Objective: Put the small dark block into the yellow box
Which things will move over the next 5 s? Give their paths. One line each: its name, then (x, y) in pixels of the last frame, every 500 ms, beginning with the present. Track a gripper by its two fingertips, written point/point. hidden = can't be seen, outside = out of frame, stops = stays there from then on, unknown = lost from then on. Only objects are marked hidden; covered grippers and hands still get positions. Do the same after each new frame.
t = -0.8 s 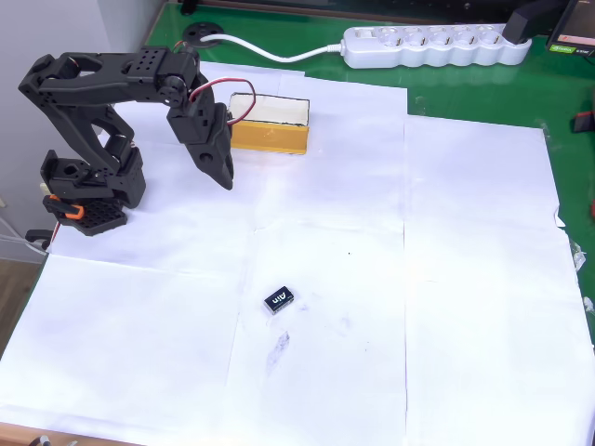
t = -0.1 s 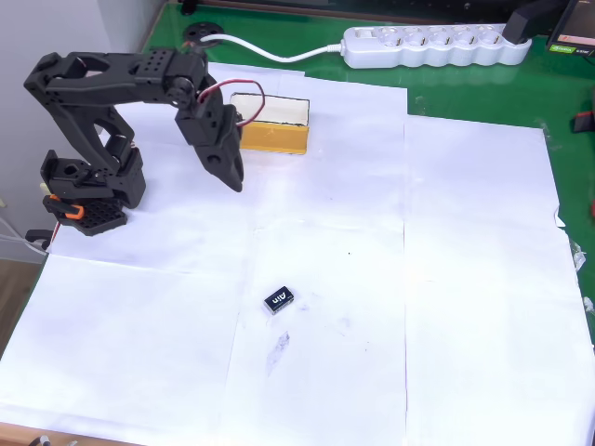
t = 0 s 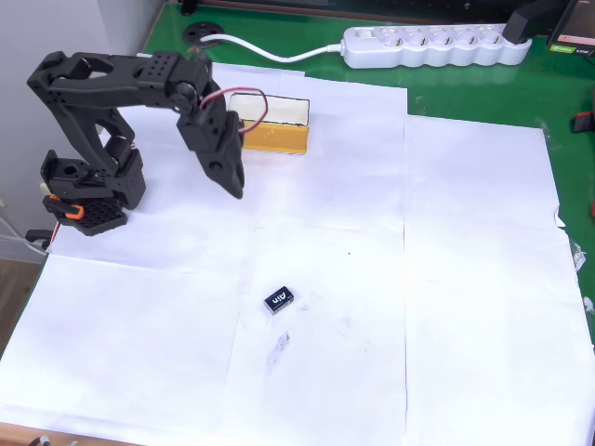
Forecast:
small dark block: (279, 300) (279, 300) (279, 300) (279, 300) (279, 300) (279, 300) (279, 300) (277, 298) (274, 295) (276, 282) (288, 220)
black robot gripper: (239, 198)/(243, 189) (256, 222)/(262, 211) (258, 242)/(270, 232) (257, 268)/(277, 263) (257, 298)/(284, 305) (261, 304)/(288, 315) (264, 302)/(291, 319) (267, 299)/(289, 316) (268, 294)/(281, 306) (269, 283)/(282, 292) (281, 228)/(296, 229)

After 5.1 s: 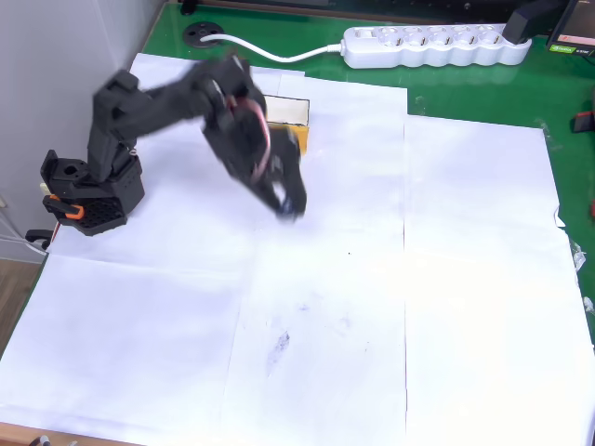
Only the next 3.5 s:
small dark block: (290, 208) (282, 167) (275, 126) (267, 85) (267, 97) hidden hidden hidden
black robot gripper: (284, 216)/(298, 216) (279, 176)/(289, 173) (274, 135)/(279, 129) (269, 94)/(270, 85) (270, 105)/(271, 96) (263, 101)/(261, 82) (223, 146)/(224, 118) (197, 191)/(199, 174)

